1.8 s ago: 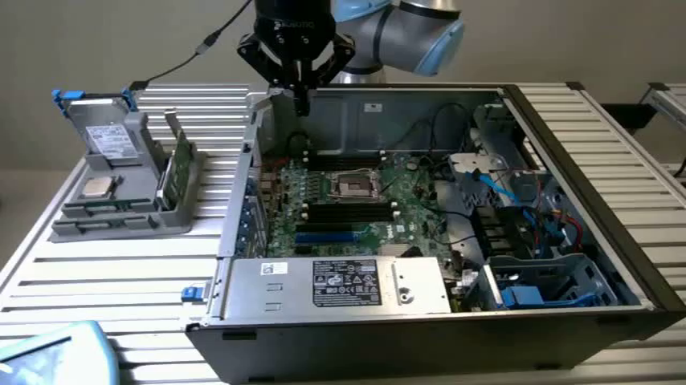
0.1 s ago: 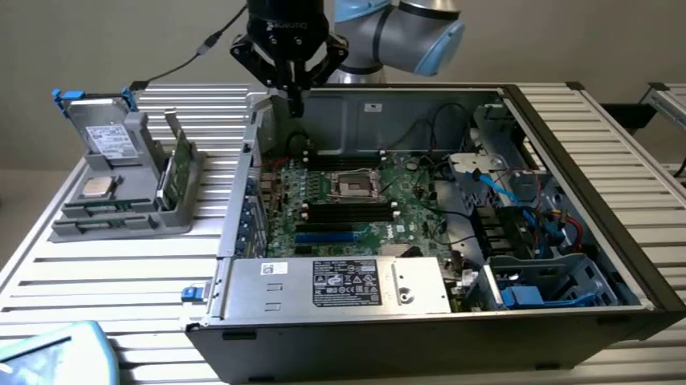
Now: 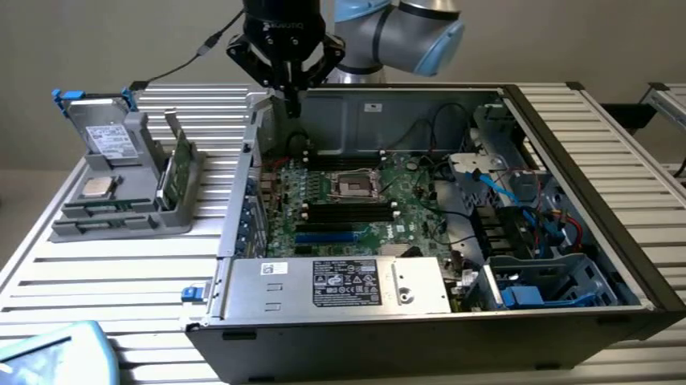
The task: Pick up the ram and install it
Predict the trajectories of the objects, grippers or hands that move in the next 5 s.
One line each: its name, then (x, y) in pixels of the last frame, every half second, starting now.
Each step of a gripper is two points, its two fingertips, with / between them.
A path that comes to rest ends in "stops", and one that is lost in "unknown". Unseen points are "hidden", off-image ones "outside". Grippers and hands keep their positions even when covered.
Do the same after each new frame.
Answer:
gripper: (296, 112)/(295, 112) (281, 114)/(280, 114) (264, 116)/(264, 116) (246, 118)/(245, 118) (225, 120)/(225, 120) (205, 122)/(204, 122) (184, 123)/(183, 123) (166, 123)/(166, 123) (151, 123)/(151, 123) (139, 123)/(138, 123) (126, 122)/(125, 122)

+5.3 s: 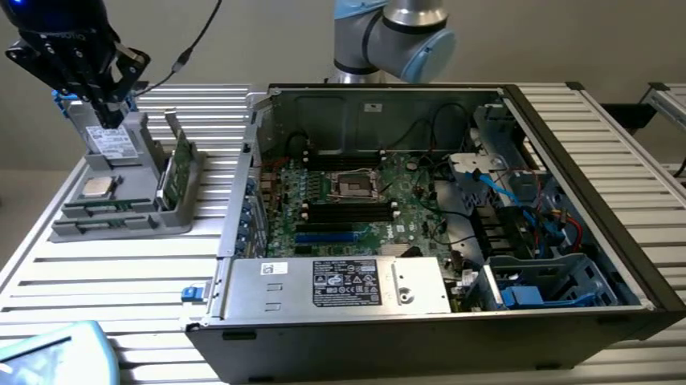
gripper: (116, 122)/(116, 122) (97, 123)/(96, 123) (79, 125)/(79, 125) (74, 126)/(74, 126) (71, 128)/(71, 128) (66, 131)/(66, 131) (61, 133)/(60, 133) (51, 134)/(50, 134) (48, 132)/(48, 132) (50, 129)/(50, 129) (52, 126)/(52, 126)

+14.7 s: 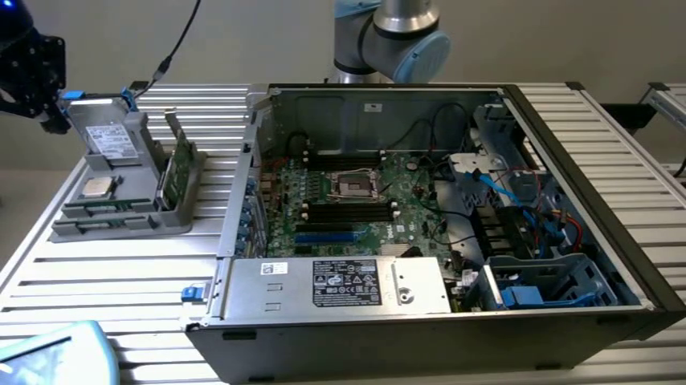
gripper: (59, 128)/(59, 128) (58, 130)/(58, 130) (58, 131)/(58, 131) (57, 133)/(57, 133) (58, 132)/(56, 137) (58, 131)/(55, 139) (58, 128)/(54, 143) (59, 127)/(52, 146) (61, 129)/(52, 148) (63, 134)/(55, 153) (67, 139)/(58, 158)

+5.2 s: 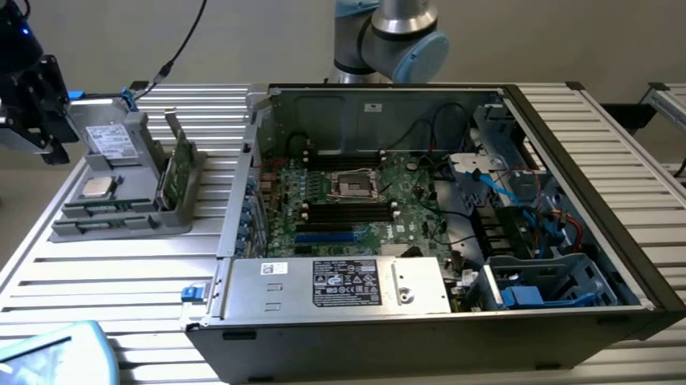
gripper: (68, 141)/(60, 160) (72, 147)/(63, 166) (75, 152)/(67, 171) (79, 157)/(70, 176) (80, 161)/(72, 180) (82, 164)/(73, 183) (86, 167)/(78, 186) (90, 171)/(82, 189) (93, 175)/(85, 193) (96, 179)/(88, 197) (98, 183)/(90, 200)

